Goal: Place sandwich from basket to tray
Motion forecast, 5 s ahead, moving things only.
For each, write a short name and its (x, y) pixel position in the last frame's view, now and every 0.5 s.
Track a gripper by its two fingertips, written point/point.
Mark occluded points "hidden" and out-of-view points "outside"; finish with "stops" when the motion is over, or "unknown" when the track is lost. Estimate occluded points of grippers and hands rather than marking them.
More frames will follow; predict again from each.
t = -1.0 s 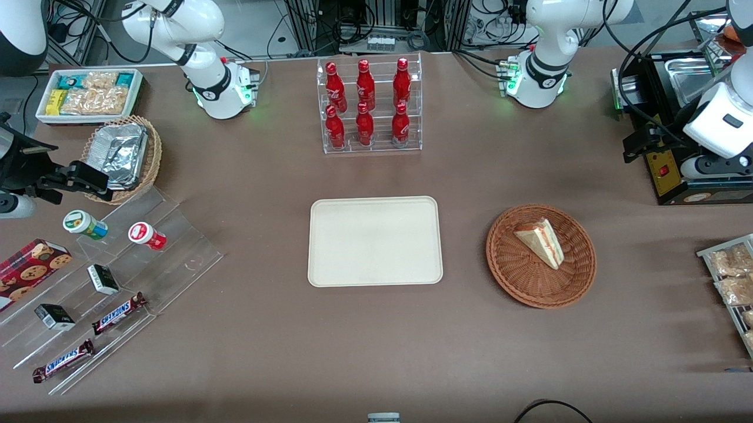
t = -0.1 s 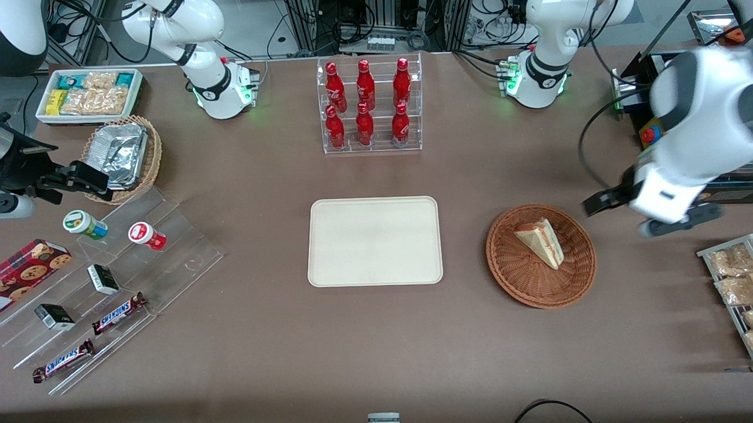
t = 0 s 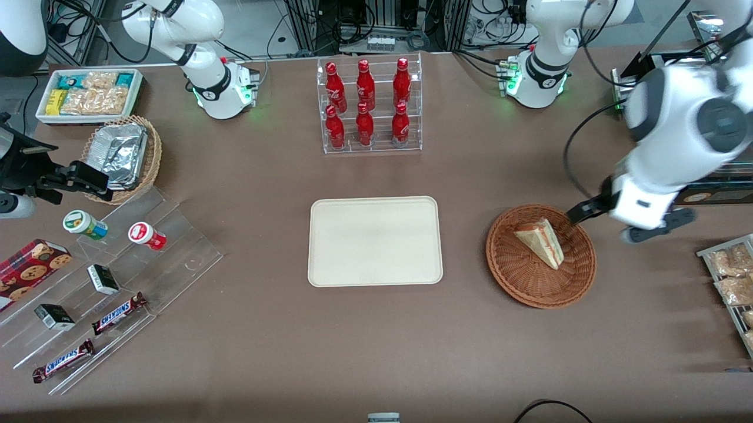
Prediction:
wrapped triangular sandwich: (541, 242) (541, 242) (541, 242) (541, 242) (536, 247) (474, 247) (380, 235) (364, 230) stops
gripper: (576, 220)/(612, 206) (535, 237)/(560, 218) (529, 240)/(553, 222) (530, 240)/(548, 225) (541, 239)/(548, 234) (468, 226)/(474, 224) (374, 215)/(380, 214) (361, 216)/(366, 216) (357, 218)/(371, 218) (374, 205)/(411, 200) (467, 184)/(511, 172)

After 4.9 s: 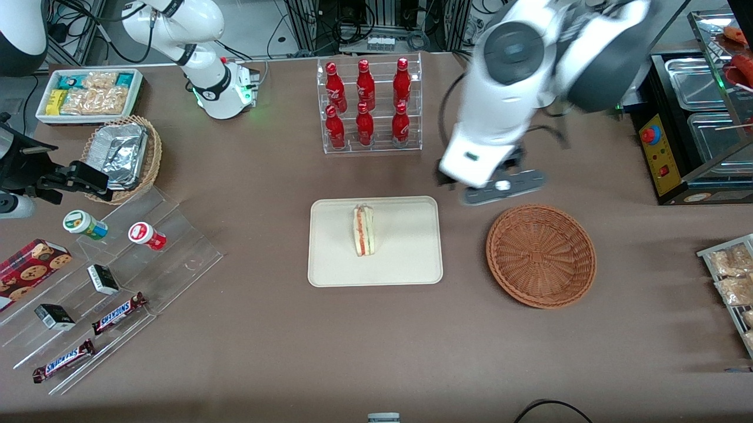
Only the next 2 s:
gripper: (450, 187)/(493, 176) (557, 169)/(606, 164) (639, 154)/(689, 157) (654, 152)/(703, 157) (649, 150)/(699, 155)

